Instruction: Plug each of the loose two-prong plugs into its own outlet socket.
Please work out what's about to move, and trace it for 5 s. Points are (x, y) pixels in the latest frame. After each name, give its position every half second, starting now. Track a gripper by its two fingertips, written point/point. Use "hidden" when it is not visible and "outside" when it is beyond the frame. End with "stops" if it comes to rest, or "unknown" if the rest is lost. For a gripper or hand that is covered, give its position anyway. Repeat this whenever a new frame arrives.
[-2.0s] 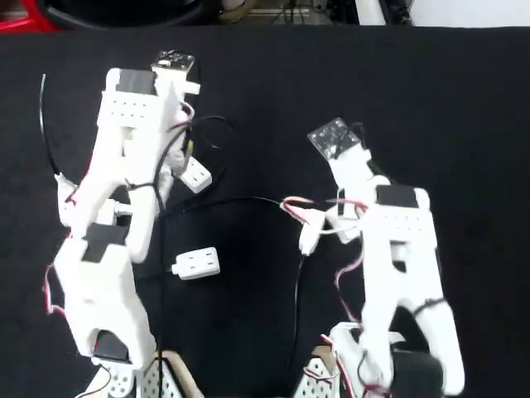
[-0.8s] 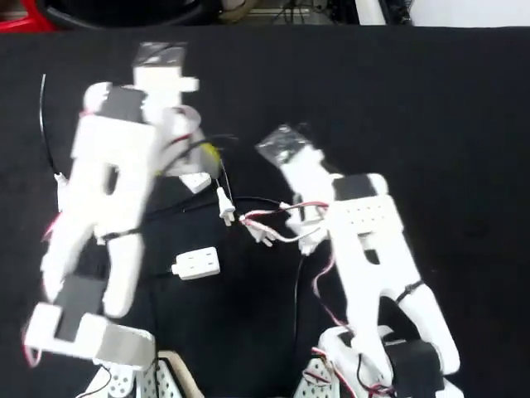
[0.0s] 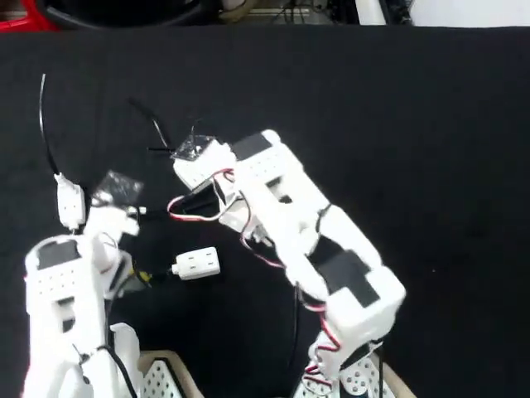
left gripper: (147, 285)/(130, 281) (149, 294)/(132, 290) (147, 294)/(130, 287) (150, 277)/(134, 275) (154, 261)/(138, 264) (157, 245)/(142, 252) (173, 260)/(159, 266) (159, 251)/(145, 261) (157, 253)/(143, 261) (165, 280)/(155, 272) (170, 296)/(167, 278)
right gripper: (252, 236)/(268, 222) (248, 233)/(263, 220) (249, 230)/(257, 222) (221, 239)/(227, 232) (192, 249)/(197, 242) (164, 259)/(167, 251) (177, 266)/(180, 258) (211, 258)/(217, 252) (242, 248)/(249, 243) (303, 222)/(311, 220) (334, 210)/(342, 209)

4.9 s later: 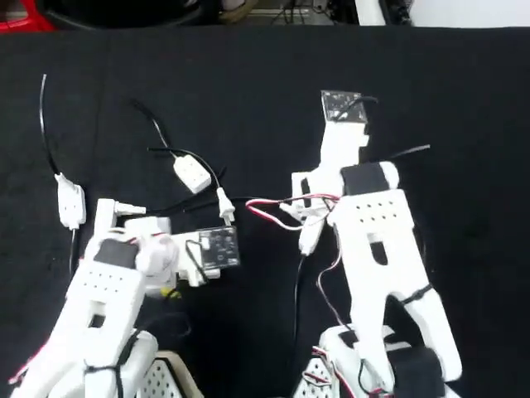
white outlet socket with black cord: (196, 263) (196, 263) (197, 260) (197, 256) (197, 255) (197, 255) (198, 256) (198, 258) (198, 259) (199, 257) (200, 253)
left gripper: (166, 298)/(163, 280) (187, 289)/(181, 271) (206, 273)/(194, 259) (211, 265)/(195, 259) (192, 272)/(176, 268) (165, 282)/(149, 278) (159, 284)/(144, 280) (165, 284)/(150, 279) (193, 281)/(180, 271) (204, 277)/(191, 262) (195, 271)/(180, 259)
right gripper: (333, 210)/(341, 209) (336, 209)/(345, 208) (336, 209)/(345, 208) (323, 213)/(332, 212) (291, 224)/(299, 222) (249, 238)/(257, 234) (236, 245)/(244, 241) (239, 245)/(247, 241) (289, 222)/(297, 219) (320, 207)/(328, 206) (301, 211)/(309, 210)

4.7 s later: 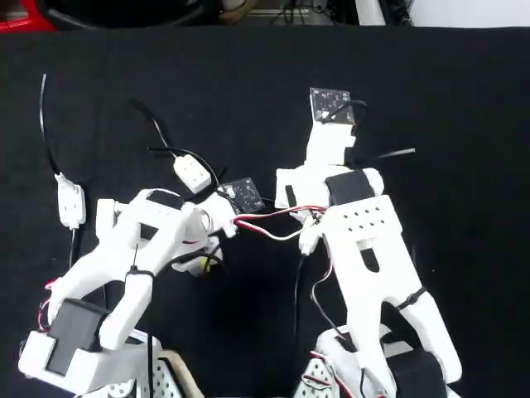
white outlet socket with black cord: (200, 256) (201, 250) (201, 244) (202, 240) (202, 240) (201, 240) (202, 241) (203, 242) (191, 237) (171, 228) (156, 220)
left gripper: (201, 275)/(187, 260) (191, 268)/(176, 258) (181, 261)/(165, 257) (165, 271)/(149, 270) (164, 281)/(148, 279) (164, 281)/(148, 279) (172, 287)/(155, 283) (181, 293)/(161, 286) (175, 279)/(157, 272) (161, 251)/(144, 248) (149, 224)/(132, 224)
right gripper: (320, 207)/(328, 206) (289, 214)/(296, 212) (258, 221)/(265, 217) (234, 231)/(241, 225) (221, 233)/(228, 227) (219, 231)/(225, 226) (216, 233)/(222, 226) (212, 236)/(220, 227) (228, 235)/(236, 226) (256, 233)/(265, 224) (280, 231)/(290, 222)

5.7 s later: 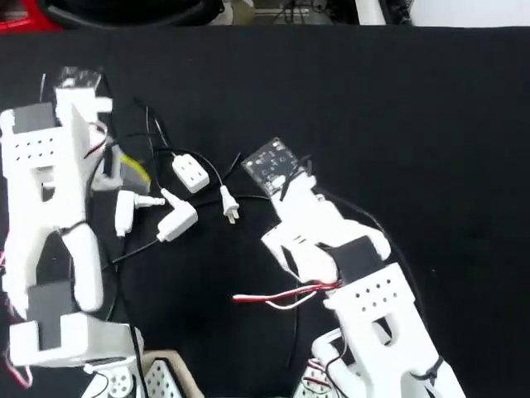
white outlet socket with black cord: (190, 172) (190, 172) (187, 176) (180, 176) (175, 202) (172, 253) (169, 280) stops
white two-prong plug with black cord: (229, 205) (229, 205) (230, 207) (228, 211) (218, 216) (215, 218) (215, 218) (215, 218) (215, 218) (217, 219) (220, 220)
left gripper: (147, 191)/(116, 187) (207, 151)/(174, 158) (195, 156)/(173, 161) (177, 159)/(170, 159) (175, 183)/(167, 184) (188, 237)/(174, 235) (182, 265)/(161, 259) (131, 261)/(118, 258) (133, 271)/(119, 268) (136, 271)/(123, 270) (138, 269)/(125, 269)
right gripper: (281, 231)/(291, 223) (283, 231)/(293, 222) (283, 231)/(293, 222) (283, 231)/(293, 222) (289, 228)/(299, 220) (294, 227)/(304, 219) (292, 230)/(302, 221) (261, 229)/(274, 217) (218, 222)/(236, 208) (213, 219)/(228, 207) (214, 218)/(226, 209)

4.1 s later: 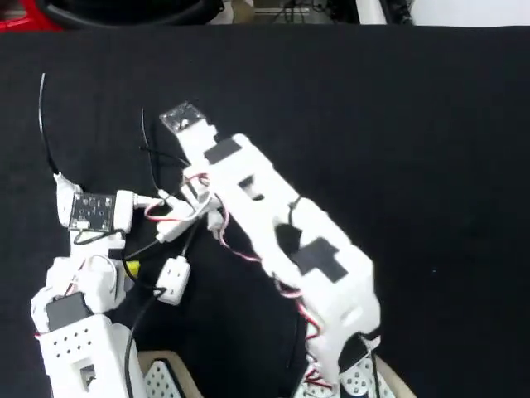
white two-prong plug with black cord: (215, 218) (218, 219) (220, 220) (224, 221) hidden (201, 218) (190, 229) (185, 246) hidden hidden hidden
left gripper: (135, 273)/(121, 270) (137, 270)/(123, 269) (139, 268)/(125, 269) (142, 269)/(128, 269) (143, 269)/(129, 269) (141, 250)/(128, 260) (162, 213)/(147, 244) (176, 218)/(158, 247) (133, 246)/(119, 261) (108, 259)/(96, 271) (111, 265)/(99, 275)
right gripper: (211, 220)/(229, 206) (213, 219)/(228, 207) (215, 218)/(226, 209) (218, 216)/(225, 210) (231, 208)/(239, 201) (212, 219)/(219, 211) (181, 238)/(188, 230) (175, 254)/(182, 246) (177, 270)/(183, 262) (177, 278)/(182, 271) (177, 281)/(182, 274)

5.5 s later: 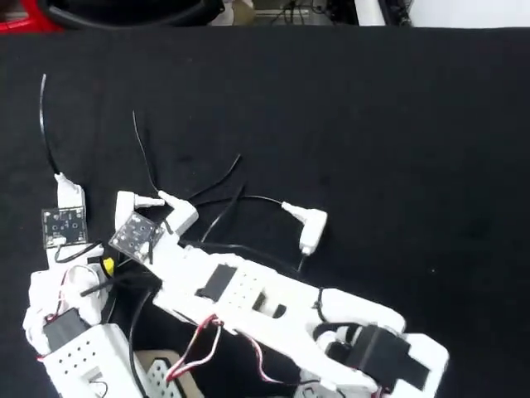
left gripper: (113, 266)/(101, 276) (121, 269)/(109, 277) (119, 269)/(111, 272) (125, 269)/(119, 269) (130, 269)/(123, 269) stops
right gripper: (182, 283)/(187, 275) (186, 284)/(192, 273) (270, 241)/(279, 233) (324, 231)/(335, 227) (338, 248)/(349, 245) (338, 260)/(349, 256) stops

